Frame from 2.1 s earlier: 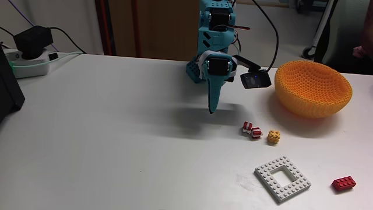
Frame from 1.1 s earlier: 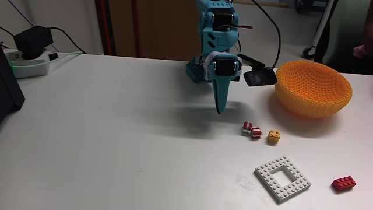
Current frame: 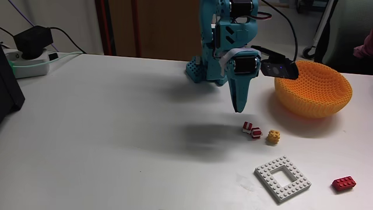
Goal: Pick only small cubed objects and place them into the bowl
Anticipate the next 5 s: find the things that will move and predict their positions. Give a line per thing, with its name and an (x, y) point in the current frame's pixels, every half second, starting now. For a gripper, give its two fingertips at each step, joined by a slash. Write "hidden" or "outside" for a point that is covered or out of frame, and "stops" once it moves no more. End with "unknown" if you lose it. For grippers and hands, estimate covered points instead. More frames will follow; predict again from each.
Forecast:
red and white cube: (247, 128) (247, 128) (247, 128) (247, 127) (246, 127) (251, 110) (257, 103) (263, 95) (280, 80) (315, 52) (310, 70)
teal robot gripper: (240, 112)/(236, 111) (243, 128)/(240, 125) (249, 132)/(242, 120) (250, 132)/(244, 122) (251, 132)/(246, 125) (258, 114)/(252, 108) (263, 106)/(258, 100) (267, 98)/(264, 93) (283, 82)/(282, 77) (315, 55)/(318, 50) (304, 71)/(311, 63)

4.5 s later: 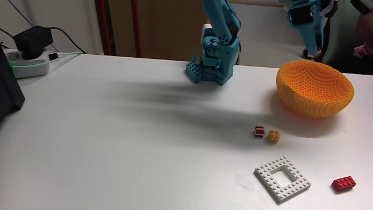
red and white cube: (315, 52) (310, 70) (305, 87) (310, 94) (309, 94) hidden hidden (309, 94) (315, 94) (312, 96) (312, 96)
red and white cube: (259, 132) (259, 132) (259, 132) (259, 132) (259, 132) (260, 132) (268, 130) (314, 68) (309, 88) (306, 92) (306, 92)
teal robot gripper: (315, 55)/(318, 50) (304, 71)/(311, 63) (293, 87)/(304, 77) (271, 110)/(281, 101) (255, 136)/(264, 125) (251, 140)/(262, 130) (263, 136)/(270, 129) (308, 74)/(315, 67) (302, 82)/(314, 72) (279, 111)/(287, 103) (274, 139)/(282, 129)

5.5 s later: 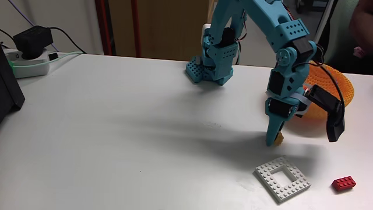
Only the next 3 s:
yellow cube: (277, 138) (288, 128) (299, 117) (309, 99) (309, 81) (307, 96) (307, 96)
teal robot gripper: (269, 145)/(278, 134) (281, 134)/(290, 124) (294, 122)/(302, 114) (305, 104)/(312, 97) (301, 81)/(310, 73) (275, 99)/(283, 90) (248, 114)/(252, 106)

